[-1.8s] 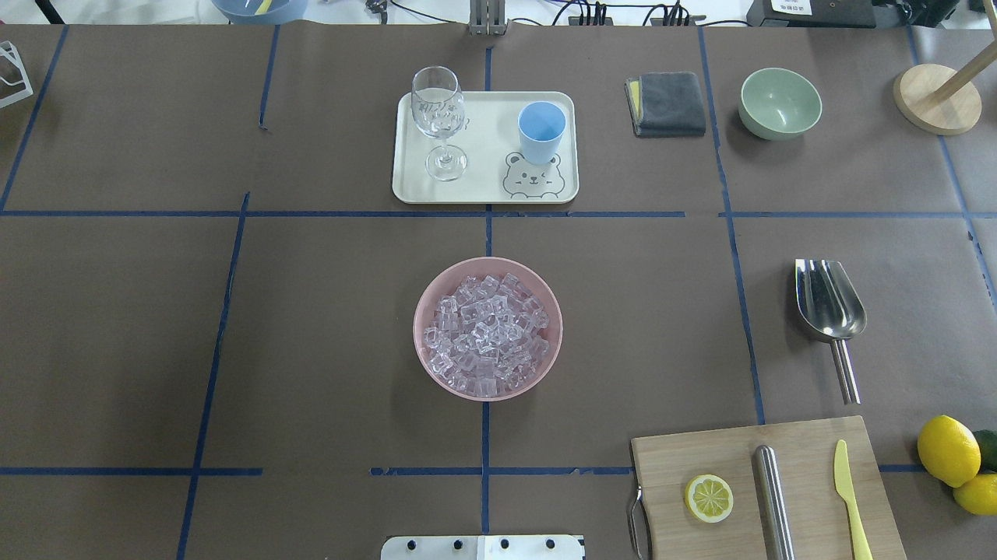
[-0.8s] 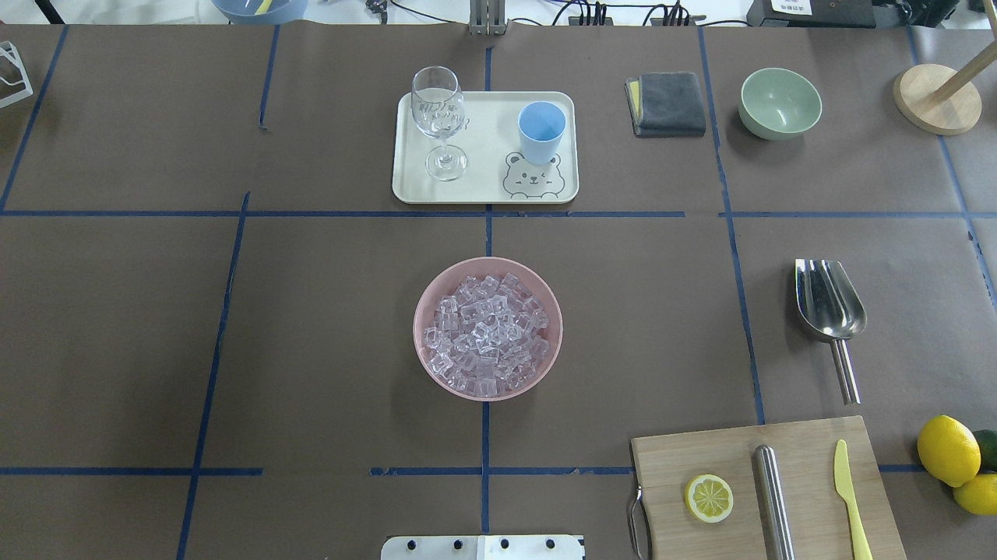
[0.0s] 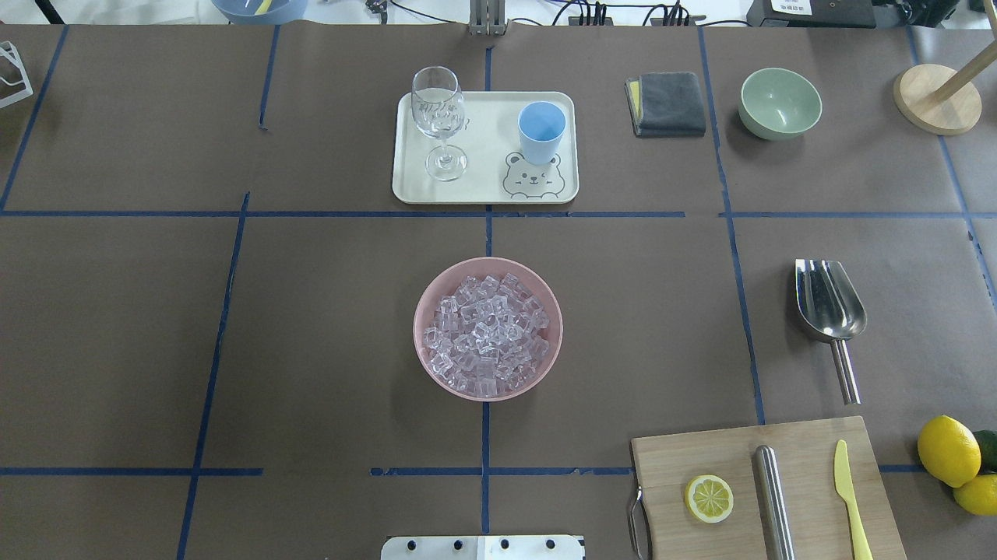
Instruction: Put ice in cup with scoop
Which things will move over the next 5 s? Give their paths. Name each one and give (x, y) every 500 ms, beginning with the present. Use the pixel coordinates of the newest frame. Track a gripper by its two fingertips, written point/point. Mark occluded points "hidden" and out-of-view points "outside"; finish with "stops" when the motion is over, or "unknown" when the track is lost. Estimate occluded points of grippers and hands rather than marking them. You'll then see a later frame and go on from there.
robot's left gripper: outside (133, 232)/(141, 281) (284, 263)/(282, 319) (369, 308)/(364, 364) (395, 323)/(390, 380) stops
robot's right gripper: outside outside (995, 262)/outside (967, 280)/outside (917, 312)/(967, 303) (857, 335)/(911, 330) (817, 354)/(874, 354) (806, 366)/(864, 367) (805, 372)/(859, 372) (819, 372)/(837, 372) (816, 367)/(830, 367)

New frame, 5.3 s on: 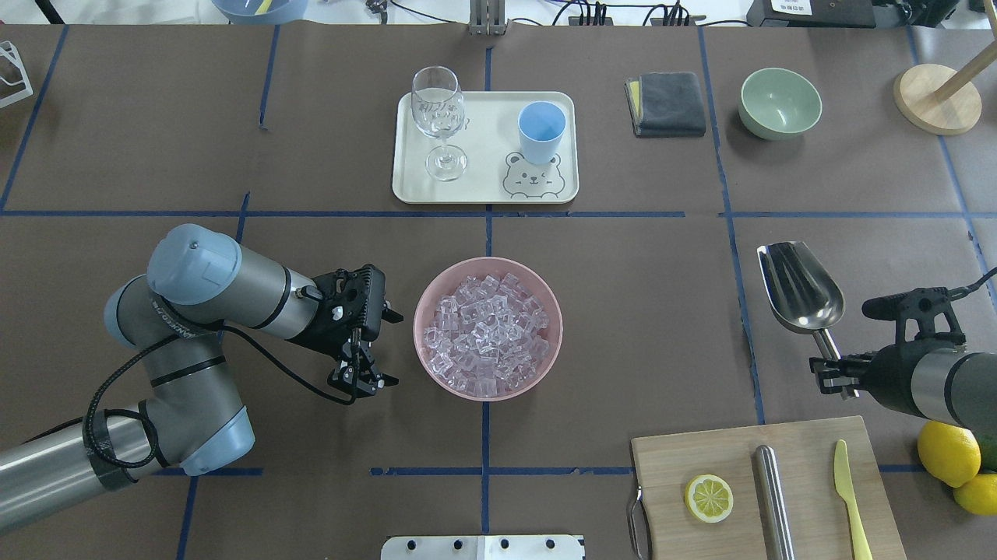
metal scoop: (805, 300) (733, 308) (652, 304) (602, 303) (578, 319) (558, 332) (547, 341) (537, 348) (528, 347) (523, 346) (520, 349)
robot's left gripper: (397, 324)/(391, 381) (393, 324)/(388, 380) (389, 321)/(385, 377) (388, 318)/(383, 375) (386, 317)/(381, 374) (380, 318)/(376, 375) (385, 318)/(381, 375) (389, 316)/(385, 372) (402, 307)/(400, 363) (409, 302)/(407, 358) (409, 301)/(408, 357)
robot's right gripper: (811, 365)/(824, 362) (756, 371)/(767, 364) (689, 371)/(700, 361) (625, 355)/(637, 344) (622, 371)/(633, 358) (622, 380)/(631, 364) (629, 384)/(636, 367) (626, 383)/(632, 366) (624, 383)/(629, 366) (620, 382)/(625, 365) (608, 379)/(613, 363)

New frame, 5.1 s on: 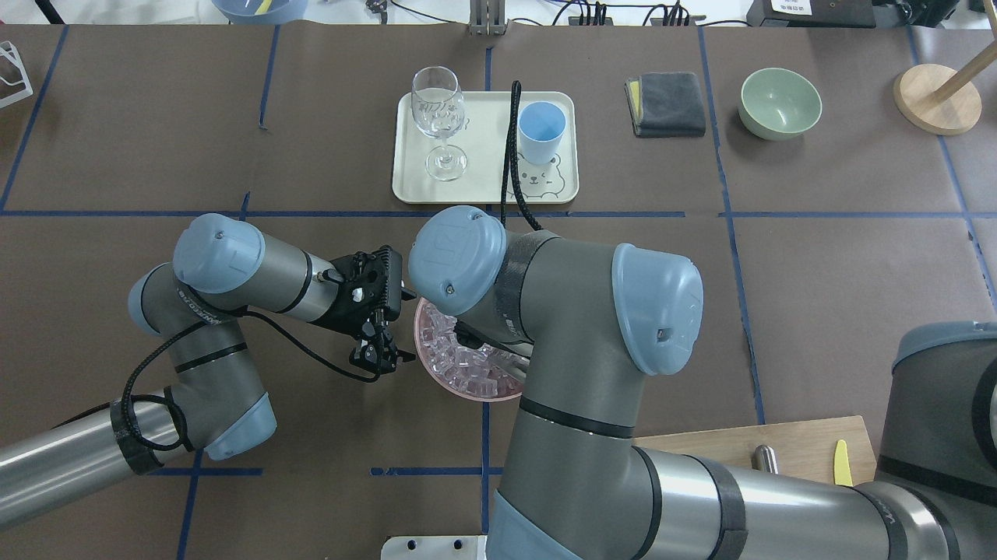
metal scoop: (519, 350) (519, 353) (520, 355) (524, 353) (527, 350) (528, 345) (527, 340) (527, 337) (528, 334) stops

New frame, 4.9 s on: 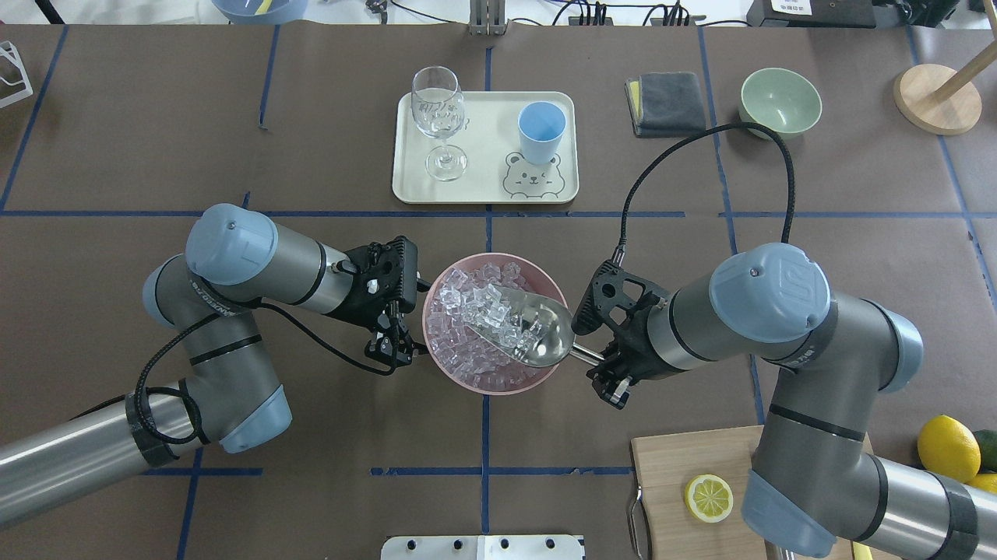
metal scoop: (528, 328) (535, 327) (545, 312) (565, 277) (600, 219) (600, 180) (597, 155) (595, 145) (594, 135) (594, 129) (594, 124)
robot's left gripper: (426, 293)/(424, 349) (425, 292)/(423, 349) (422, 288)/(421, 344) (407, 281)/(406, 338) (364, 282)/(363, 339) (336, 284)/(334, 342) stops
robot's right gripper: (591, 377)/(597, 364) (598, 380)/(604, 367) (602, 371)/(609, 359) (624, 329)/(633, 318) (639, 286)/(650, 277) (628, 247)/(640, 240) (621, 217)/(634, 211) (621, 207)/(633, 202) (628, 197)/(639, 190) (634, 178)/(646, 170) (638, 168)/(648, 159)

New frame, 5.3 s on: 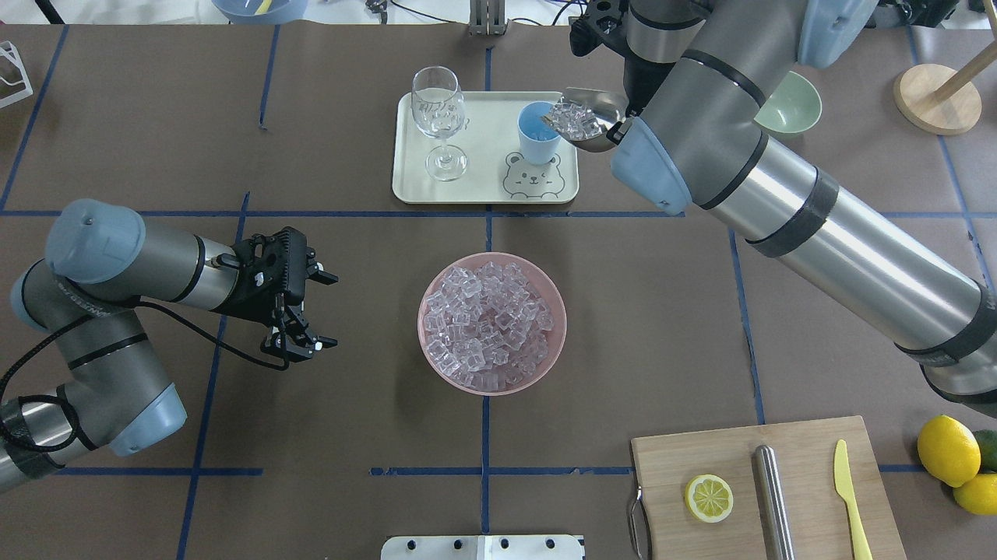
metal scoop: (594, 121) (589, 119) (596, 121) (634, 131) (714, 158) (813, 207) (810, 255) (806, 292) (799, 305) stops
robot's right gripper: (639, 165)/(650, 156) (638, 160)/(649, 150) (641, 159)/(651, 149) (679, 181)/(690, 172) (736, 220)/(751, 215) (809, 272)/(823, 272) (816, 326)/(830, 325) (799, 357)/(813, 356) (795, 369)/(809, 369) (795, 373)/(808, 373) (781, 373)/(827, 373)

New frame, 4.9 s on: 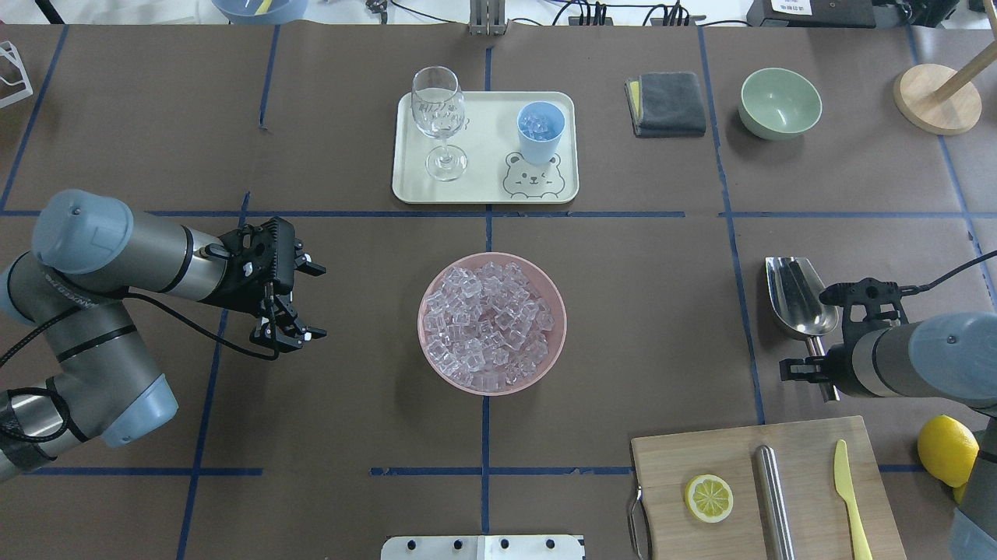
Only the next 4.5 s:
robot's left gripper: (321, 277)/(320, 333) (316, 269)/(316, 326) (239, 240)/(245, 295) (64, 184)/(69, 246) outside outside outside outside outside outside
robot's right gripper: (786, 374)/(819, 373) (775, 369)/(835, 369) (800, 346)/(862, 348) (868, 311)/(928, 308) (946, 292)/outside (957, 290)/outside (964, 291)/outside (995, 289)/outside outside outside

